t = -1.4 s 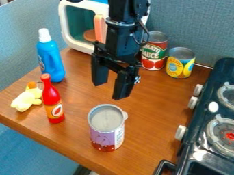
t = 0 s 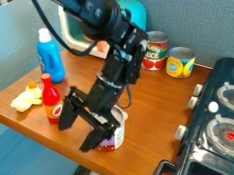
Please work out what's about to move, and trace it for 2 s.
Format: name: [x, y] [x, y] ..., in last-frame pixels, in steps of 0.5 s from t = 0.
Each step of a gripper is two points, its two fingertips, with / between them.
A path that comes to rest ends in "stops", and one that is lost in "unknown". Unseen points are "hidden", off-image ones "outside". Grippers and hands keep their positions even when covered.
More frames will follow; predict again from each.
purple and white can: [106, 128] [122, 115] [137, 103] [150, 93] [154, 90]
black robot gripper: [64, 129]/[84, 150] [86, 117]/[105, 135] [109, 104]/[126, 119] [125, 92]/[142, 105] [118, 83]/[136, 94]

